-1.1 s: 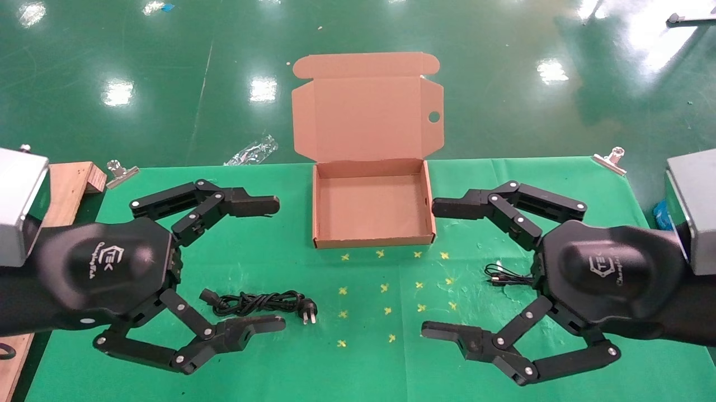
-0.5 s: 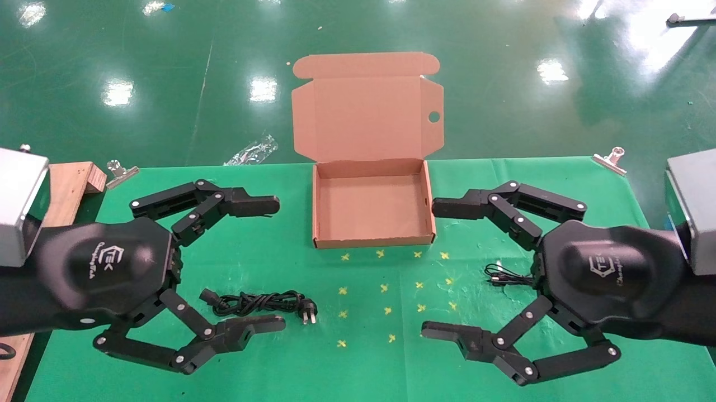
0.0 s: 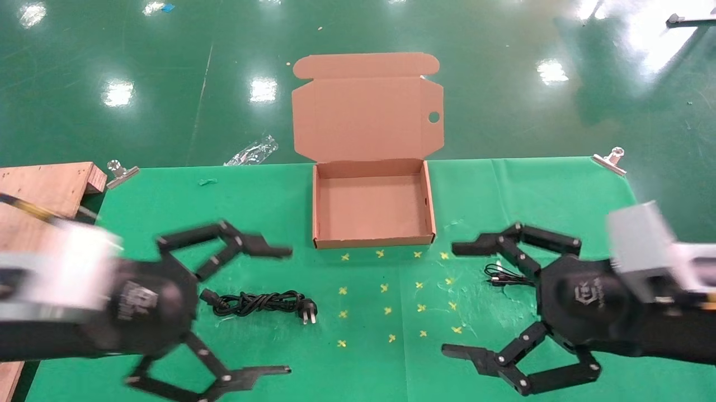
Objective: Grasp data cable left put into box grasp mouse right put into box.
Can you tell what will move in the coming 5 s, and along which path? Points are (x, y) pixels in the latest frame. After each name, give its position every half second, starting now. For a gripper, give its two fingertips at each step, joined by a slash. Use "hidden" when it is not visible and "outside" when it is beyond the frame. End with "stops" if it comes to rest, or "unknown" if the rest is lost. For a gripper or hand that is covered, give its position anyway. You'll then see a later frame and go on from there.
bundled black power cable: (260, 304) (260, 304) (260, 304) (260, 304) (260, 304) (260, 304) (260, 301) (261, 297) (257, 290) (336, 226) (387, 192)
black wired mouse: hidden hidden hidden hidden (615, 300) (615, 300) (615, 300) (615, 300) (617, 300) (566, 248) (525, 204)
robot's left gripper: (271, 360)/(276, 289) (252, 344)/(257, 295) (261, 324)/(262, 280) (263, 322)/(263, 278) (263, 322)/(263, 278) (263, 321)/(264, 279) (265, 315)/(266, 285) (267, 306)/(267, 293) (267, 300)/(267, 291) (326, 230)/(324, 222) (383, 205)/(382, 197)
robot's right gripper: (463, 327)/(470, 252) (480, 331)/(490, 266) (504, 351)/(512, 290) (542, 326)/(547, 278) (536, 301)/(544, 260) (535, 301)/(543, 262) (533, 295)/(539, 265) (532, 286)/(535, 273) (533, 275)/(534, 272) (550, 192)/(551, 190) (569, 127)/(571, 124)

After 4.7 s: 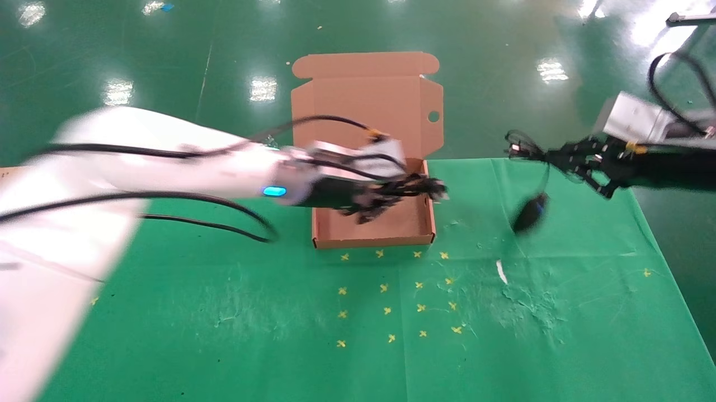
bundled black power cable: (392, 186) (385, 196) (380, 201) stops
black wired mouse: (530, 213) (522, 197) (480, 177) (398, 184) (360, 218) (362, 220) (360, 224) (357, 227) stops
robot's left gripper: (365, 210)/(363, 201) (383, 205)/(382, 196) (321, 161)/(315, 147) (274, 142)/(258, 115) (274, 145)/(254, 111) (274, 145)/(253, 110) (275, 145)/(254, 110) (289, 168)/(267, 135) (313, 199)/(291, 166) (319, 218)/(299, 178) (301, 259)/(288, 195)
robot's right gripper: (559, 158)/(560, 155) (567, 116)/(568, 113) (506, 98)/(507, 95) (394, 135)/(394, 132) (392, 175)/(393, 173) (396, 177)/(397, 171) (394, 186)/(402, 164) (401, 202)/(417, 160) (415, 228)/(433, 169) (438, 282)/(448, 201) (448, 308)/(453, 216)

